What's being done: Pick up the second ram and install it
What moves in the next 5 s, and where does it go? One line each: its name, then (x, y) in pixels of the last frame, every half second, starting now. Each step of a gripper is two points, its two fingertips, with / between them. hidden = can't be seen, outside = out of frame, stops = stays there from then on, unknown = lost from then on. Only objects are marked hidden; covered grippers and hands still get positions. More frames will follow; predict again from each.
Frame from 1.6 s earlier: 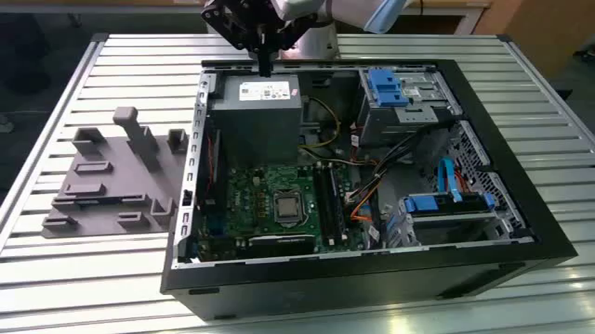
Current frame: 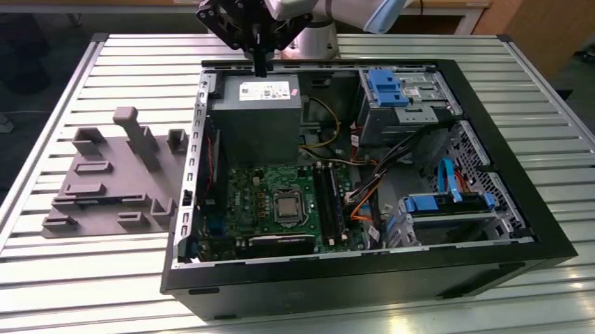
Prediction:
gripper: (263, 78)/(263, 78) (263, 78)/(262, 78) (261, 78)/(261, 78) (260, 78)/(259, 78) (258, 78)/(258, 78) (257, 78)/(256, 78) (256, 78)/(255, 78) (255, 78)/(254, 78) (254, 78)/(254, 78) (253, 78)/(253, 78) (248, 79)/(248, 79)

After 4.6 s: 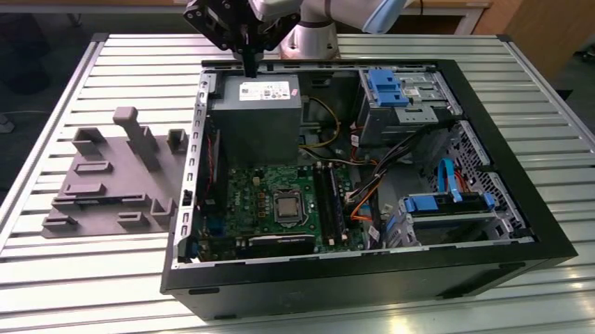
gripper: (253, 78)/(253, 78) (248, 79)/(248, 79) (247, 79)/(247, 79) (246, 79)/(245, 79) (244, 79)/(244, 79) (243, 79)/(243, 79) (243, 79)/(243, 79) (243, 79)/(242, 79) (239, 79)/(238, 79) (230, 80)/(230, 80) (222, 83)/(221, 83)

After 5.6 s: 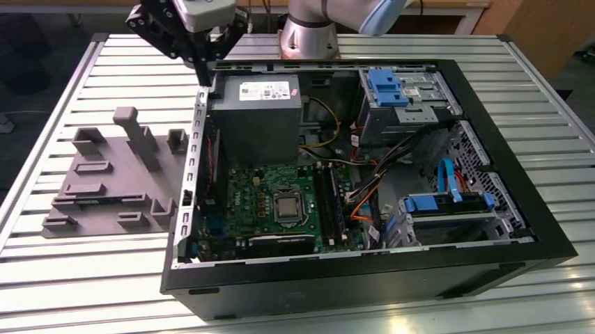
gripper: (209, 87)/(209, 87) (195, 89)/(195, 89) (179, 91)/(179, 91) (178, 91)/(177, 91) (177, 91)/(177, 91) (177, 91)/(176, 91) (175, 91)/(174, 91) (164, 91)/(163, 91) (156, 94)/(155, 94) stops

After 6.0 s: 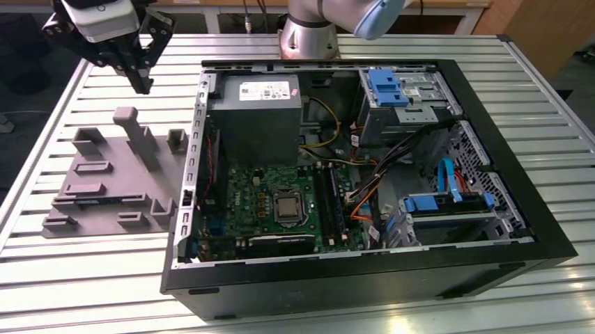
gripper: (147, 95)/(147, 95) (139, 97)/(138, 97) (132, 102)/(131, 102) (128, 103)/(127, 103) (128, 103)/(127, 103) (127, 103)/(126, 103) (122, 103)/(122, 103) (115, 103)/(115, 103) (104, 104)/(104, 104) (95, 105)/(94, 106) (84, 110)/(83, 110)

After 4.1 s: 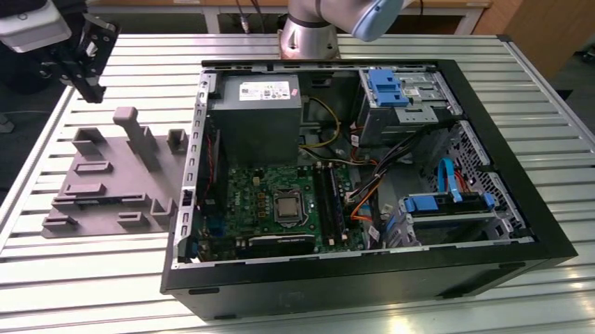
gripper: (102, 104)/(102, 104) (93, 107)/(92, 107) (82, 111)/(81, 111) (74, 113)/(74, 113) (73, 113)/(73, 114) (71, 114)/(70, 114) (61, 115)/(60, 115) (55, 117)/(55, 117) stops

